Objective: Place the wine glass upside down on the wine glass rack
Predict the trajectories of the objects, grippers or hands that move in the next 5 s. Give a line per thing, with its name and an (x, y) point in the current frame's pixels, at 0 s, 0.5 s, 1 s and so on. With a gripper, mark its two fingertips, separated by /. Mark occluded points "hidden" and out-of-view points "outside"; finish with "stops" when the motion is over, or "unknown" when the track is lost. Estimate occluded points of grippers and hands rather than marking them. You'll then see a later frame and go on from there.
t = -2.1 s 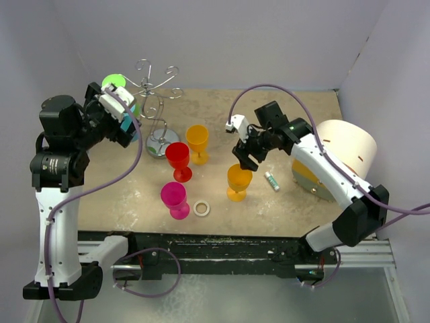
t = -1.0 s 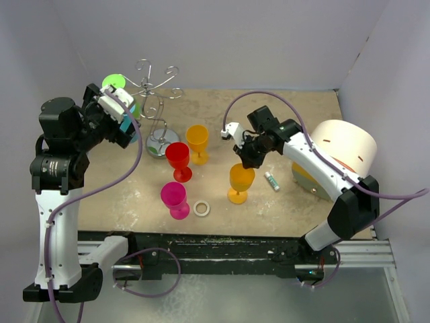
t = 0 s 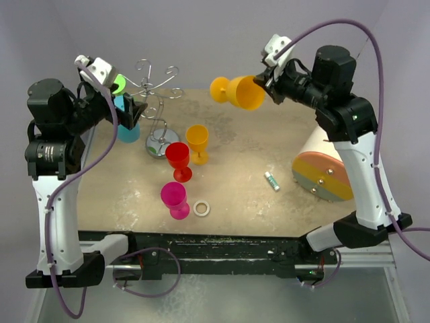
orange wine glass: (239, 92) (226, 87) (216, 86) (205, 85) (192, 83) (178, 80) (144, 62) (94, 44) (70, 34) (83, 42) (108, 56)
robot's left gripper: (120, 85)/(146, 103) (149, 80)/(166, 86) (168, 86)/(175, 88) (174, 89)/(176, 90) (174, 90)/(174, 90) (150, 84)/(150, 84) (110, 67)/(110, 67) (58, 54)/(58, 54) (30, 37)/(30, 37) (55, 31)/(55, 31) (82, 34)/(82, 34)
robot's right gripper: (254, 78)/(254, 77) (236, 64)/(236, 64) (225, 69)/(225, 69) (224, 70)/(224, 70) (223, 76)/(225, 71) (230, 89)/(245, 61) (236, 100)/(251, 75) (239, 125)/(255, 104) (262, 134)/(279, 118) (267, 137)/(284, 122) (268, 140)/(285, 126)

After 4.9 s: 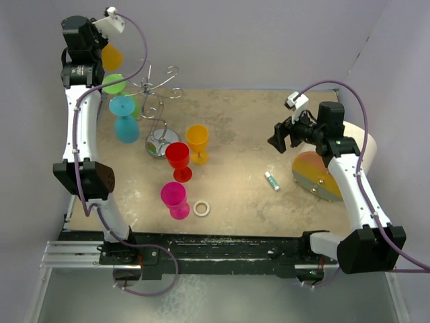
orange wine glass: (106, 54) (127, 71) (138, 75) (139, 77) (140, 80) (144, 80) (150, 79) (154, 77) stops
robot's left gripper: (79, 33)/(79, 33) (111, 47)/(111, 47) (125, 53)/(125, 53) (128, 57)/(128, 57) (127, 60)/(127, 60) (132, 61)/(132, 61) (137, 61)/(137, 61) (141, 59)/(141, 59) (139, 55)/(139, 55) (139, 59)/(139, 59) (138, 60)/(138, 60)

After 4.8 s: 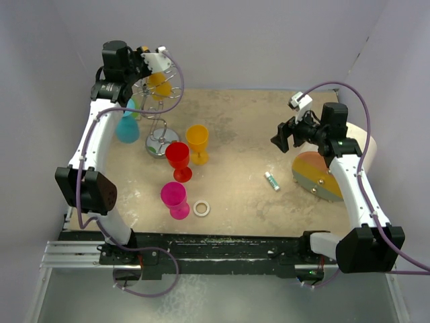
orange wine glass: (155, 77) (154, 78) (154, 80) (153, 81) (152, 83) (148, 83) stops
robot's left gripper: (139, 58)/(139, 58) (137, 60)/(137, 60) (136, 63)/(136, 63) (137, 65)/(137, 65) (137, 67)/(138, 68) (137, 66)/(140, 70) (134, 63)/(140, 71) (133, 62)/(140, 71) (128, 63)/(136, 72) (120, 63)/(136, 73) (109, 62)/(137, 72)
robot's right gripper: (271, 139)/(288, 125) (272, 139)/(289, 125) (272, 139)/(289, 125) (272, 139)/(289, 125) (272, 139)/(289, 125) (272, 139)/(289, 125) (272, 139)/(289, 125) (272, 139)/(289, 125) (272, 140)/(289, 126) (271, 140)/(288, 126) (269, 129)/(286, 115)

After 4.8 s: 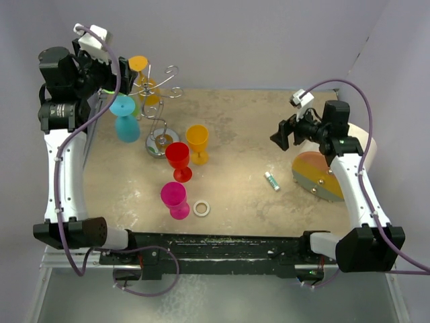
orange wine glass: (198, 143) (198, 143) (198, 143) (198, 143) (199, 144) (215, 131) (242, 90) (246, 65) (237, 71) (234, 76) (215, 63)
robot's left gripper: (110, 60)/(137, 72) (107, 66)/(135, 75) (99, 67)/(128, 77) (87, 64)/(119, 73) (83, 65)/(115, 74) (81, 64)/(114, 74) (103, 56)/(132, 66) (176, 67)/(193, 75) (203, 73)/(211, 78) (210, 81)/(212, 82) (208, 80)/(208, 80)
robot's right gripper: (271, 137)/(287, 123) (244, 117)/(259, 102) (205, 117)/(216, 105) (199, 128)/(208, 120) (202, 133)/(207, 128) (211, 126)/(211, 126) (254, 81)/(254, 81) (265, 45)/(265, 45) (251, 56)/(251, 56) (248, 60)/(248, 59) (241, 69)/(254, 58)

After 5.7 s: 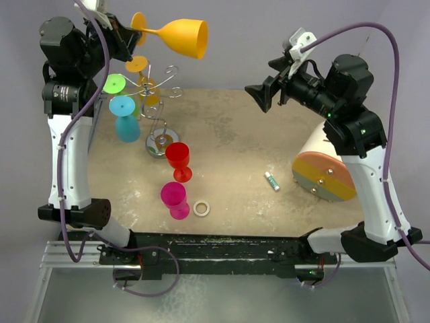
orange wine glass: (176, 36) (170, 35) (176, 37) (177, 49) (177, 65) (175, 75) (173, 81) (172, 87) (174, 91) (177, 94) (179, 94)
robot's left gripper: (141, 31)/(141, 31) (136, 24)/(136, 24) (147, 22)/(147, 22) (156, 33)/(156, 33) (160, 50)/(160, 50) (157, 57)/(157, 57) (156, 63)/(156, 63) (154, 65)/(154, 65) (159, 70)/(159, 70) (163, 72)/(163, 72) (167, 73)/(167, 73)
robot's right gripper: (246, 86)/(268, 62) (240, 126)/(258, 106) (248, 145)/(263, 127) (249, 147)/(263, 129) stops

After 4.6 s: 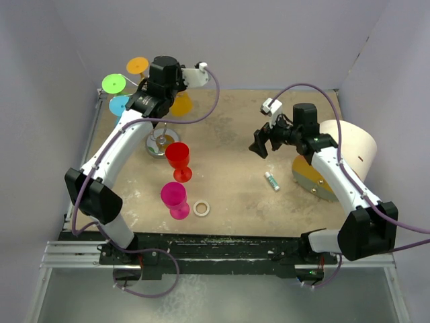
orange wine glass: (177, 94) (180, 94) (183, 90) (183, 87) (181, 87) (179, 89) (176, 88) stops
robot's left gripper: (165, 72)/(165, 72) (169, 72)/(169, 72) (173, 66)/(173, 66) (173, 67)/(173, 67) (167, 67)/(167, 67) (167, 71)/(167, 71) (165, 70)/(168, 75) (156, 64)/(163, 74) (160, 82)/(175, 108) (165, 165)/(169, 188) (169, 178)/(172, 191)
robot's right gripper: (249, 147)/(263, 131) (249, 148)/(263, 131) (249, 148)/(263, 131) (250, 147)/(264, 131) (250, 147)/(264, 131) (250, 147)/(264, 131) (250, 147)/(264, 131) (251, 147)/(265, 131) (255, 145)/(270, 129) (262, 141)/(278, 125) (264, 142)/(281, 127)

